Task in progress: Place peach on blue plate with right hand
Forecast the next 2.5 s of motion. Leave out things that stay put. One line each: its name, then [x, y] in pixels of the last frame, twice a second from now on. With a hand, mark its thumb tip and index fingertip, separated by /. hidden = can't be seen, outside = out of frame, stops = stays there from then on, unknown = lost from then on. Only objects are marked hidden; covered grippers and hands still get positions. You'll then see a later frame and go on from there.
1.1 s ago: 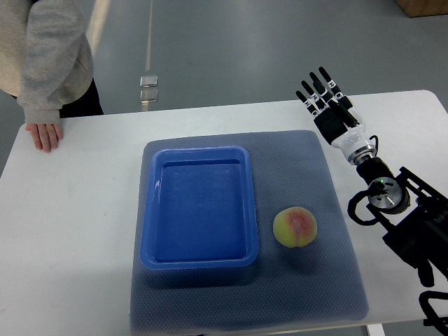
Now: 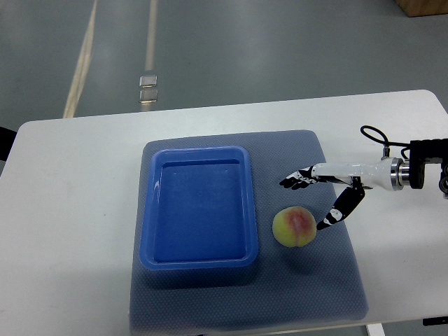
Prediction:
yellow-red peach: [295, 227] [292, 222] [277, 204] [224, 171] [187, 194] [190, 192]
right robot hand: [318, 228]/[283, 184] [313, 235]/[282, 195] [295, 215]/[269, 182] [242, 181]/[218, 149] [210, 184]/[190, 158] [259, 86]/[252, 72]

